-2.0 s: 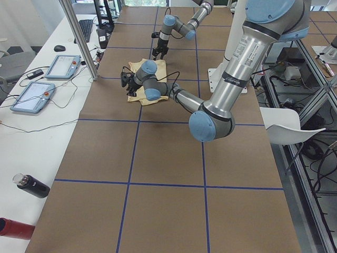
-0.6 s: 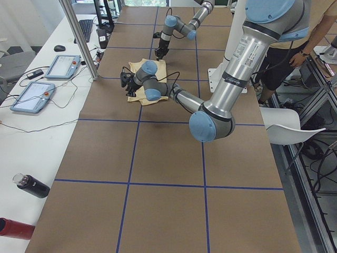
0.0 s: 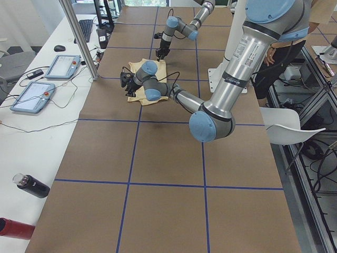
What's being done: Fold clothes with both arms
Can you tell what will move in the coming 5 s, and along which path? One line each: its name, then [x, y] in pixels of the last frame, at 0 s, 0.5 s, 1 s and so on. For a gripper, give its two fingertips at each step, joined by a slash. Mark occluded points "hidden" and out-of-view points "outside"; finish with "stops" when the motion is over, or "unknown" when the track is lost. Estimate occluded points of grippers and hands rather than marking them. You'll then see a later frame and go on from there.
pale yellow shirt: [148, 82] [151, 80] [154, 78] [161, 76] [168, 74] [175, 73] stops
robot's left gripper: [127, 96]/[126, 91] [127, 96]/[126, 92] [127, 96]/[126, 92] [127, 97]/[127, 92] [130, 90]/[129, 86] [138, 85]/[137, 80] [153, 87]/[151, 82] [164, 95]/[163, 89] [170, 97]/[169, 91] stops
robot's right gripper: [158, 62]/[162, 61] [161, 60]/[161, 60] [167, 54]/[167, 54] [184, 57]/[184, 57] [201, 61]/[202, 61] [208, 64]/[210, 63] [188, 54]/[196, 52] [172, 50]/[179, 48] [170, 52]/[177, 49] stops

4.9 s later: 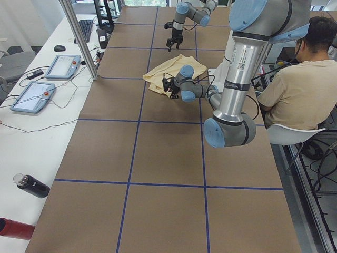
pale yellow shirt: [174, 73] [174, 73] [174, 73] [169, 77] [162, 82] [155, 88] stops
robot's left gripper: [171, 97]/[169, 92] [170, 98]/[169, 93] [170, 97]/[170, 94] [167, 93]/[167, 93] [144, 94]/[144, 93] [123, 97]/[123, 97] [120, 103]/[121, 95] stops
robot's right gripper: [169, 52]/[177, 49] [169, 52]/[177, 49] [169, 52]/[176, 49] [169, 52]/[176, 49] [167, 50]/[175, 48] [164, 54]/[172, 53] [167, 63]/[177, 63] [170, 75]/[180, 77] [170, 80]/[181, 82] [177, 78]/[188, 79] [180, 80]/[190, 80]

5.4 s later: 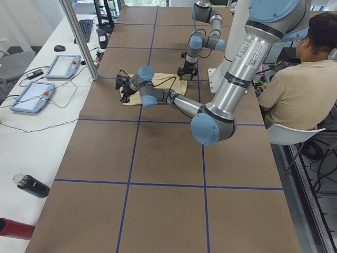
robot's left gripper: [121, 101]/[122, 94] [121, 101]/[122, 94] [121, 101]/[122, 94] [121, 102]/[122, 94] [121, 102]/[122, 94] [122, 103]/[122, 96] [122, 103]/[123, 96] [130, 98]/[130, 90] [156, 89]/[153, 76] [177, 94]/[171, 83] [186, 96]/[178, 88]
robot's right gripper: [180, 80]/[191, 80] [179, 80]/[189, 80] [178, 80]/[188, 80] [178, 81]/[187, 81] [178, 82]/[185, 82] [181, 82]/[182, 83] [181, 83]/[181, 83] [182, 78]/[182, 78] [183, 76]/[183, 76] stops

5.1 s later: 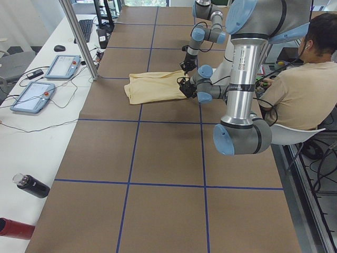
pale yellow shirt: [156, 87] [157, 87] [157, 87] [157, 87] [158, 86] [160, 85] [159, 85] [155, 87] [151, 88] stops
robot's left gripper: [188, 97]/[180, 89] [190, 97]/[184, 91] [191, 97]/[186, 92] [189, 95]/[189, 94] [190, 87]/[190, 87] [193, 73]/[193, 72] [180, 73]/[180, 73] [165, 79]/[164, 79] [145, 84]/[145, 83] [138, 91]/[138, 91] [135, 96]/[132, 92]
robot's right gripper: [185, 75]/[185, 75] [185, 75]/[185, 75] [185, 75]/[185, 75] [185, 75]/[185, 75] [186, 73]/[186, 73] [186, 64]/[186, 64] [170, 61]/[170, 61] [153, 68]/[153, 68] [143, 70]/[143, 70] [136, 72]/[137, 72] [122, 67]/[132, 67]

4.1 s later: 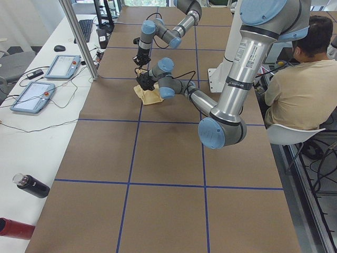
robot's left gripper: [142, 86]/[142, 86] [137, 92]/[137, 92] [132, 96]/[130, 92] [126, 99]/[125, 93] [119, 122]/[124, 109] [114, 151]/[125, 137] [122, 155]/[134, 140] [116, 156]/[129, 142] [123, 170]/[132, 153] stops
robot's right gripper: [141, 70]/[141, 70] [132, 73]/[136, 73] [119, 64]/[130, 64] [120, 51]/[128, 48] [127, 29]/[131, 24] [139, 9]/[141, 5] [152, 5]/[152, 0] [156, 3]/outside [158, 3]/outside [158, 6]/[158, 2] [157, 8]/[158, 4]

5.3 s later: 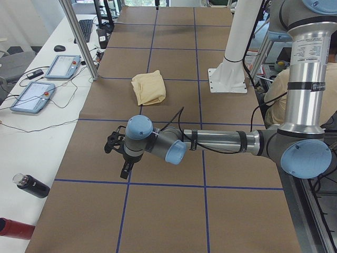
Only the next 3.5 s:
robot's left gripper: [125, 175]/[133, 158] [121, 174]/[128, 156] [121, 168]/[127, 151] [121, 166]/[127, 148] [121, 165]/[127, 148] stops

